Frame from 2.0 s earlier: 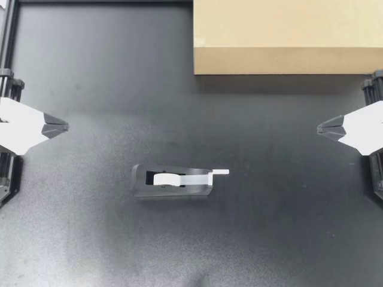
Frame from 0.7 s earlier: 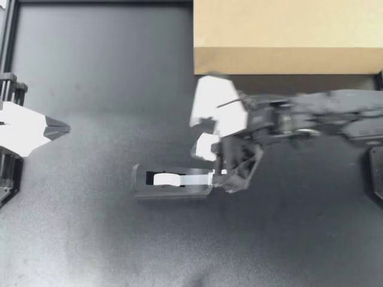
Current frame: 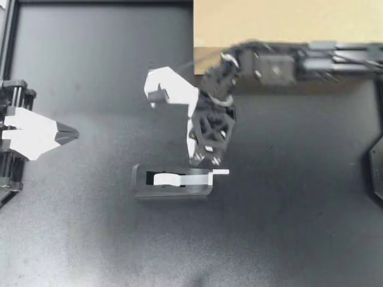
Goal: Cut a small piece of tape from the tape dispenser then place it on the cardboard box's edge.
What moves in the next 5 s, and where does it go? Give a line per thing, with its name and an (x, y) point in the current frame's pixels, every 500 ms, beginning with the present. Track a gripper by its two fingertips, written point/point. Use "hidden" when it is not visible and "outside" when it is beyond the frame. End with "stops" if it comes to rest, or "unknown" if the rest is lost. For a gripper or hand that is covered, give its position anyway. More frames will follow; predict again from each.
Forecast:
small piece of translucent white tape: (196, 179) (196, 179) (196, 179) (196, 179) (199, 179) (210, 181) (224, 179) (228, 179) (228, 151) (216, 146) (202, 146)
robot's left gripper: (65, 134)/(65, 134) (70, 136)/(70, 136) (70, 137)/(70, 137) (70, 137)/(70, 137) (70, 136)/(70, 136) (70, 137)/(70, 137) (70, 137)/(70, 137) (73, 139)/(73, 139) (98, 137)/(97, 151) (145, 131)/(144, 162) (165, 131)/(165, 162)
robot's right gripper: (193, 160)/(193, 159) (187, 173)/(190, 156) (189, 181)/(193, 166) (194, 185)/(197, 175) (192, 178)/(192, 178) (206, 182)/(206, 181) (221, 180)/(221, 179) (221, 178)/(221, 177) (224, 147)/(224, 146) (208, 140)/(208, 138) (192, 145)/(192, 143)

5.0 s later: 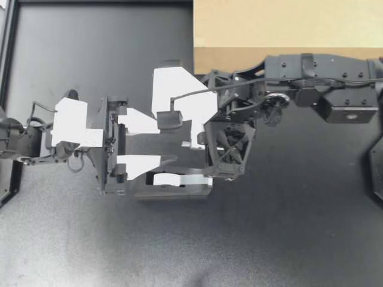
small piece of translucent white tape: (202, 146) (200, 146) (197, 146) (197, 147) (191, 94) (197, 56) (197, 44) (197, 39) stops
robot's left gripper: (165, 131)/(165, 162) (171, 134)/(171, 158) (171, 145)/(171, 148) (171, 146)/(171, 148) (172, 96)/(173, 98) (186, 58)/(187, 58) (187, 47)/(188, 47) (184, 45)/(185, 45) (184, 47)/(186, 47) (181, 48)/(189, 47) (170, 61)/(182, 62)
robot's right gripper: (193, 145)/(193, 143) (187, 145)/(187, 143) (188, 145)/(188, 143) (188, 159)/(189, 132) (219, 104)/(225, 79) (224, 57)/(228, 49) (213, 43)/(215, 38) (207, 40)/(208, 37) (203, 38)/(205, 35) (200, 33)/(202, 31) (198, 20)/(200, 18)

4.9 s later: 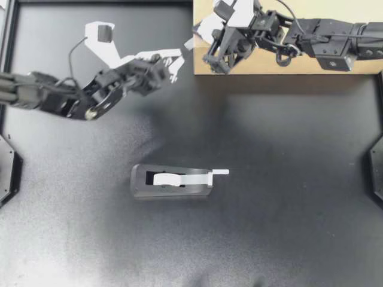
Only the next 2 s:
robot's left gripper: (172, 56)/(184, 56) (167, 89)/(177, 105) (167, 117)/(170, 143) (166, 125)/(167, 153) (166, 125)/(167, 154)
robot's right gripper: (199, 26)/(200, 23) (197, 58)/(198, 55) (211, 119)/(211, 115) (214, 134)/(214, 130) (216, 136)/(217, 132)

